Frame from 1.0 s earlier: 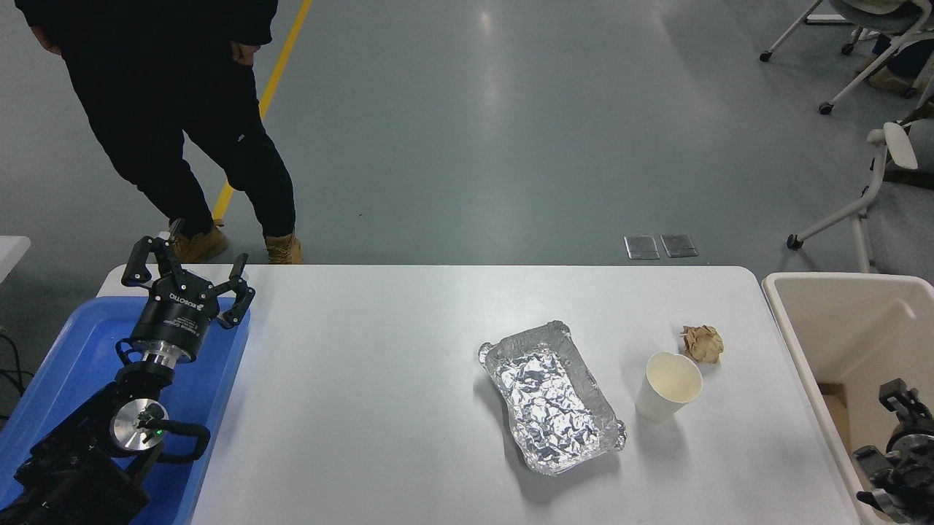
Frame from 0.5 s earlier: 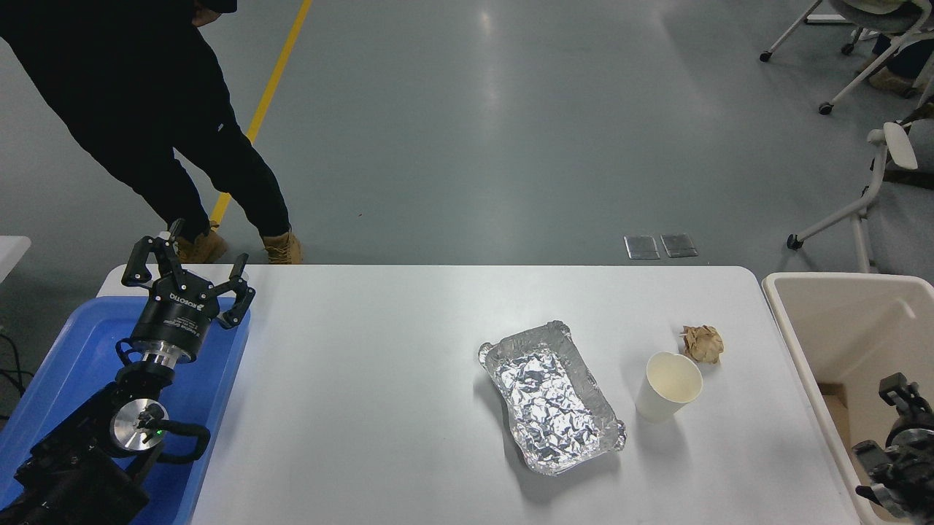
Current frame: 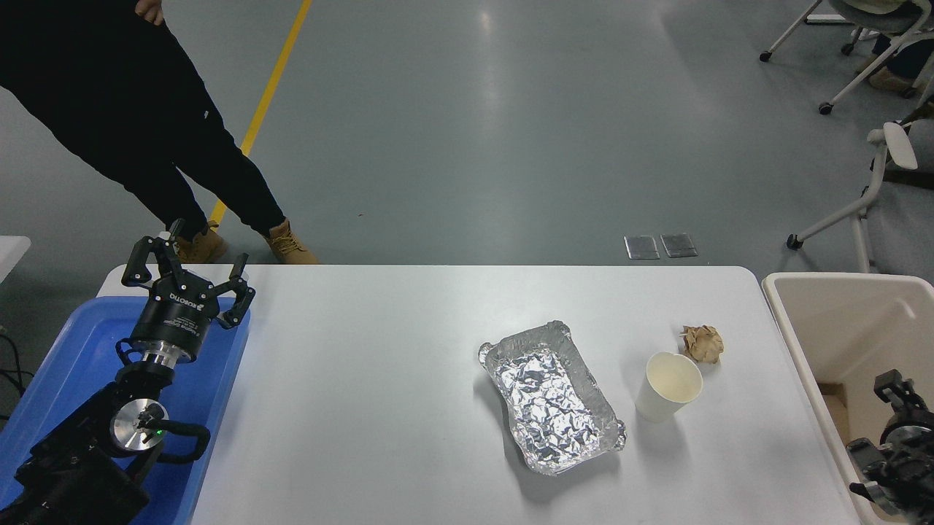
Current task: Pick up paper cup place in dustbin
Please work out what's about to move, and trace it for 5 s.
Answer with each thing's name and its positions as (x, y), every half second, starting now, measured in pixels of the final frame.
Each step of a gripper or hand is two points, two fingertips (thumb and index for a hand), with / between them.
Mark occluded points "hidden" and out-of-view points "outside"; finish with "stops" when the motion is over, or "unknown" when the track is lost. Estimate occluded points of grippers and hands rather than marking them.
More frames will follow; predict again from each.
right hand: (137, 12)/(147, 20) outside (140, 17)/(158, 35) (143, 38)/(162, 46) (145, 40)/(164, 45) (142, 24)/(161, 34) (140, 32)/(161, 38) (150, 10)/(163, 28) outside outside outside
robot's right gripper: (910, 387)/outside (909, 387)/outside (908, 383)/outside outside (842, 158)/(903, 195) (714, 182)/(784, 208) (651, 240)/(729, 252) (623, 284)/(697, 286) (658, 332)/(725, 336) (676, 362)/(740, 364) (685, 378)/(729, 379)

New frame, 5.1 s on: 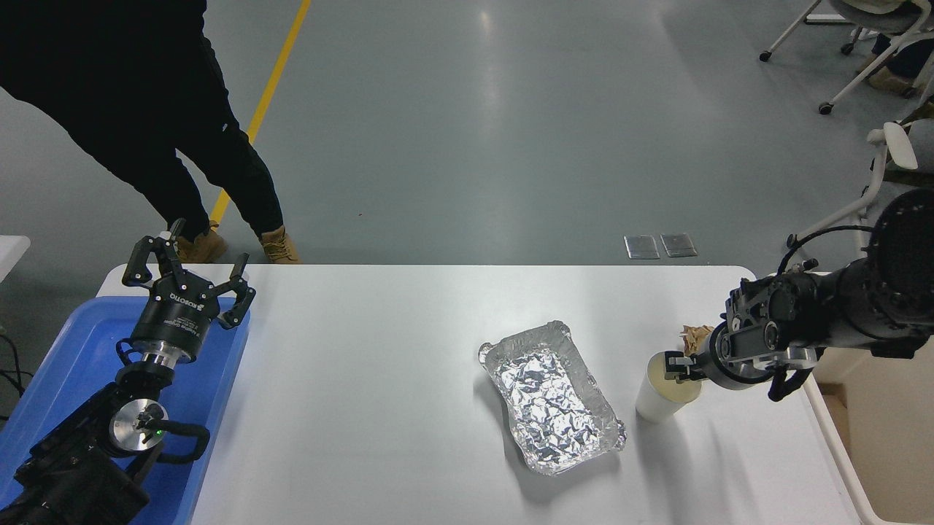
white paper cup: (668, 386) (664, 381) (671, 314) (705, 178) (744, 132) (860, 165) (917, 268) (924, 345) (922, 398) hidden hidden
robot's right gripper: (691, 379)/(721, 381) (694, 382)/(694, 382) (701, 315)/(701, 315) (739, 187)/(739, 187) (770, 139)/(770, 139) (883, 162)/(883, 162) outside outside outside outside (911, 249)/outside

